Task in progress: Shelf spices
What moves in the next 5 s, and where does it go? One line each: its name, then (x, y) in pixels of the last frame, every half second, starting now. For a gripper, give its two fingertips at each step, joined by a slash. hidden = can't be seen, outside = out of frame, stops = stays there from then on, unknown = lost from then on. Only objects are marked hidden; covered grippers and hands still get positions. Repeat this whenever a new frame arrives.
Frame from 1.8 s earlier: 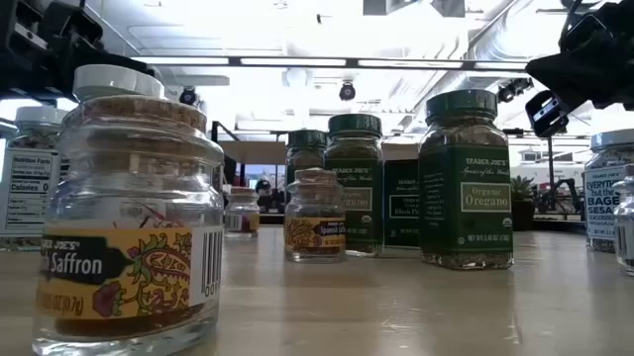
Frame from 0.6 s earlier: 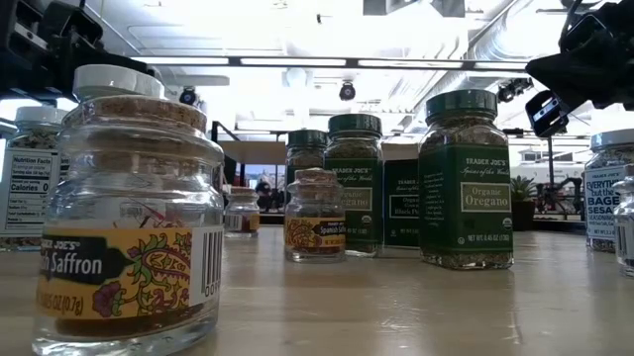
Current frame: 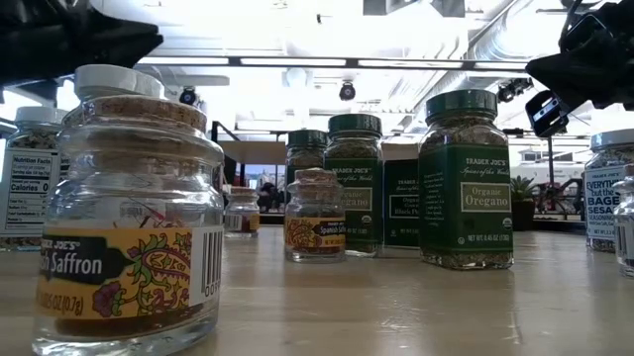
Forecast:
robot's left gripper: (163, 36)/(160, 30) outside (92, 31)/(47, 9) (85, 121)/(7, 107) (100, 141)/(20, 130) (125, 145)/(56, 136) (129, 148)/(67, 135) (131, 147)/(66, 136) (136, 141)/(63, 137) (135, 141)/(65, 138) (147, 141)/(80, 140)

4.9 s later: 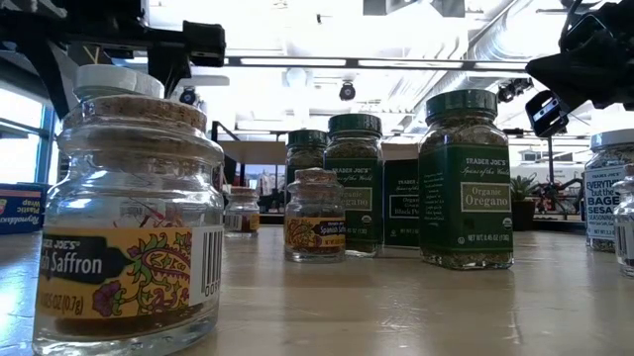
white-lidded seasoning jar: hidden hidden (151, 91) (238, 64) (262, 94) (263, 121) (260, 120) (257, 134) (261, 140) (266, 139) (268, 137)
robot's left gripper: (146, 141)/(77, 140) (141, 144)/(84, 141) (164, 83)/(113, 74) (252, 34)/(233, 30) (259, 91)/(251, 90) (252, 115)/(243, 115) (254, 102)/(245, 103) (257, 101)/(249, 102) (275, 96)/(280, 95) (275, 135)/(285, 136) (280, 147)/(287, 149)

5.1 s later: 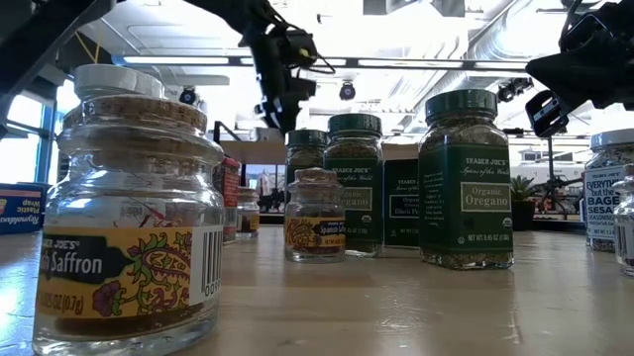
white-lidded seasoning jar: (268, 136) (306, 47) (303, 77) (300, 102) (299, 107) (298, 112) (302, 106) (308, 93) (304, 97) (301, 113) (303, 116)
robot's left gripper: (283, 143)/(290, 144) (323, 45)/(317, 31) (309, 78)/(308, 70) (311, 106)/(311, 100) (310, 109)/(310, 103) (309, 112)/(309, 106) (311, 106)/(311, 100) (310, 80)/(314, 73) (301, 84)/(315, 81) (302, 112)/(318, 110) (305, 105)/(321, 106)

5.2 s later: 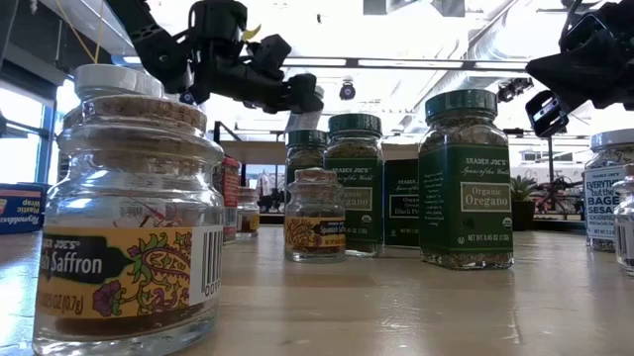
white-lidded seasoning jar: (304, 115) (298, 115) (295, 115) (295, 115) (295, 115) (295, 115) (294, 115) (290, 116) (288, 117) stops
robot's left gripper: (306, 105)/(322, 106) (293, 88)/(314, 88) (280, 58)/(300, 54) (317, 35)/(328, 34) (324, 111)/(325, 112) (289, 112)/(289, 112) (305, 107)/(305, 107) (265, 109)/(265, 109) (281, 62)/(286, 61) (282, 96)/(302, 101) (285, 93)/(297, 95)

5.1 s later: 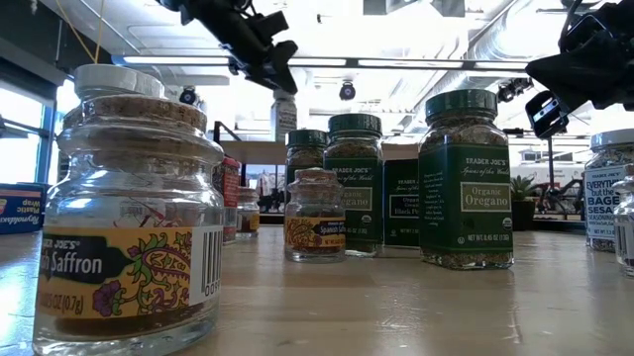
white-lidded seasoning jar: (283, 117) (281, 118) (281, 118) (281, 118) (278, 117) (269, 114) (262, 123) stops
robot's left gripper: (285, 91)/(295, 92) (282, 79)/(285, 79) (270, 96)/(285, 98) (279, 104)/(293, 102) (281, 102)/(291, 101) (273, 97)/(277, 95) (265, 115)/(268, 111) (263, 117)/(266, 114) (262, 118)/(264, 116) (261, 106)/(264, 105) (239, 46)/(238, 38)

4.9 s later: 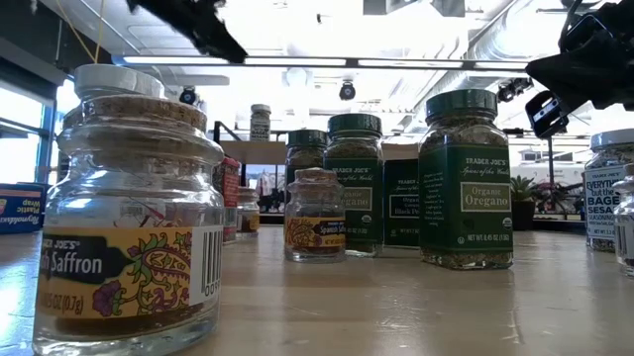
white-lidded seasoning jar: (116, 169) (116, 169) (116, 169) (116, 169) (132, 170) (145, 171) hidden (119, 175) (108, 177) stops
robot's left gripper: (244, 60)/(246, 55) (218, 22)/(206, 3) (146, 27)/(65, 9) (171, 60)/(59, 40) (176, 118)/(70, 97) (191, 115)/(115, 98) (166, 118)/(124, 96) (127, 110)/(126, 95) (118, 113)/(115, 90) (107, 113)/(9, 106) (138, 128)/(54, 114)

